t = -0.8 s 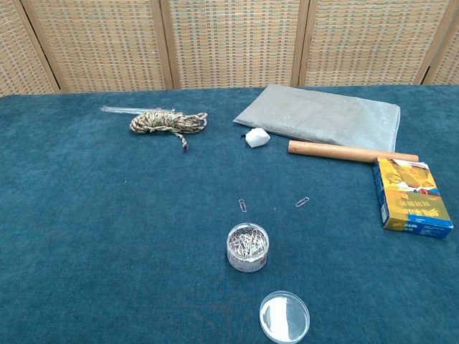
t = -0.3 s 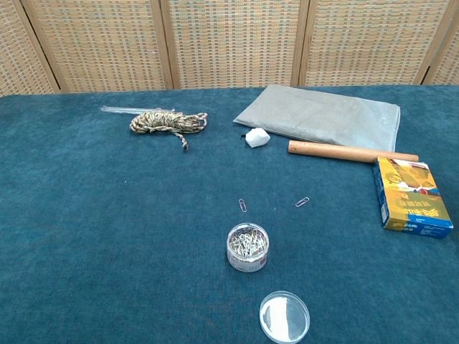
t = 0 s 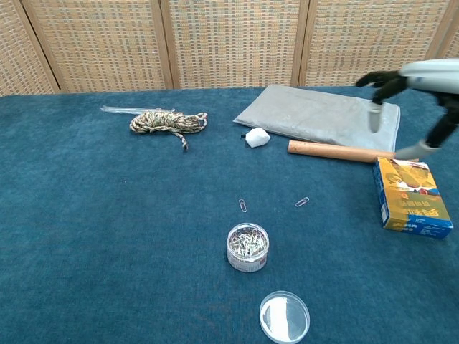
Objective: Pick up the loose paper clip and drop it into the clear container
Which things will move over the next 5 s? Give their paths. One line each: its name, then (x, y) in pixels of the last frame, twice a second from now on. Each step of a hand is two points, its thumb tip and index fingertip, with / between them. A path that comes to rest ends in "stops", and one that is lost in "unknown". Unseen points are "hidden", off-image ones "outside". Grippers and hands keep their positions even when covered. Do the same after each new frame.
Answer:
robot hand: (395, 155)/(374, 130) (311, 181)/(303, 170) (301, 203)/(296, 193) (298, 206)/(292, 198) (298, 208)/(293, 200) (299, 209)/(301, 204) (294, 201)/(296, 197) (245, 217)/(247, 212) (234, 229)/(235, 224) (242, 234)/(235, 222) (328, 191)/(299, 152)

